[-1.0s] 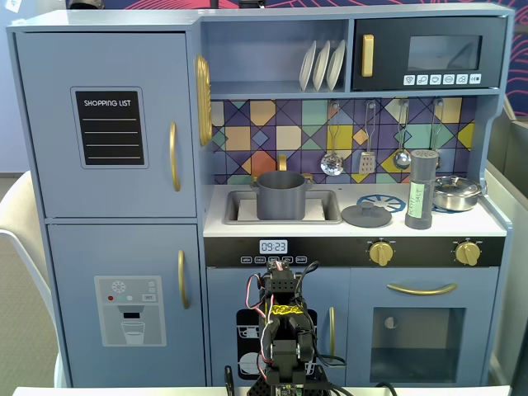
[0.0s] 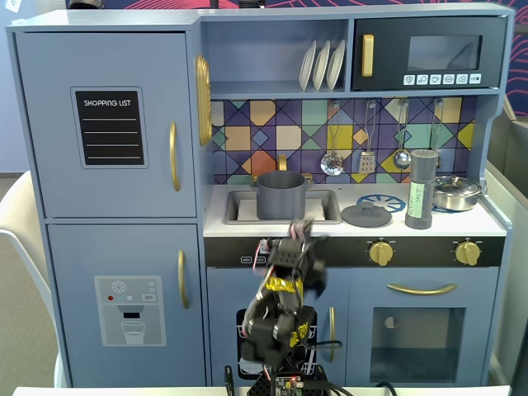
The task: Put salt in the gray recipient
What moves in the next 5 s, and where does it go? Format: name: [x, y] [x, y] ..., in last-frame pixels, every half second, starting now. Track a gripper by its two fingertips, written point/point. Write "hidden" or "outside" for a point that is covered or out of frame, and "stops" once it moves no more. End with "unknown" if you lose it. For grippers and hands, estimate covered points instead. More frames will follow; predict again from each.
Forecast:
gray salt shaker with green label: [421, 189] [421, 189] [421, 189] [421, 189] [418, 187] [386, 173] [316, 145] [254, 130] [259, 134] stops
black robot gripper: [319, 261]/[310, 258] [367, 228]/[350, 226] [414, 195]/[390, 193] [433, 186]/[407, 184] [438, 181]/[412, 180] [401, 163]/[383, 170] [326, 131]/[319, 155] [269, 120]/[258, 142] [272, 126]/[259, 145] stops

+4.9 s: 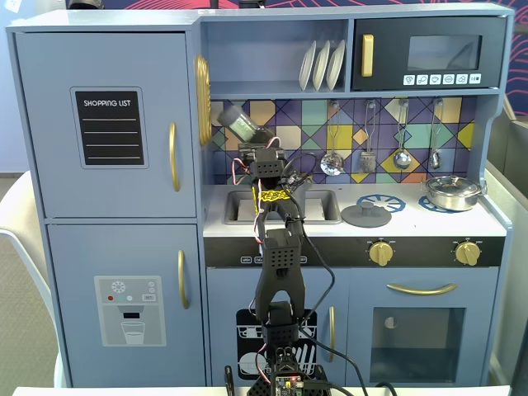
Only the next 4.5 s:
gray salt shaker with green label: [255, 136] [275, 134] [392, 149] [421, 170] [424, 184] [424, 190] stops
black robot gripper: [269, 129]/[255, 148] [286, 122]/[277, 144] [411, 157]/[388, 146] [439, 164]/[413, 163] [442, 178]/[417, 177] [444, 183]/[416, 182] [436, 190]/[409, 186] [400, 210]/[378, 206] [348, 237]/[334, 234] [296, 263]/[289, 262]

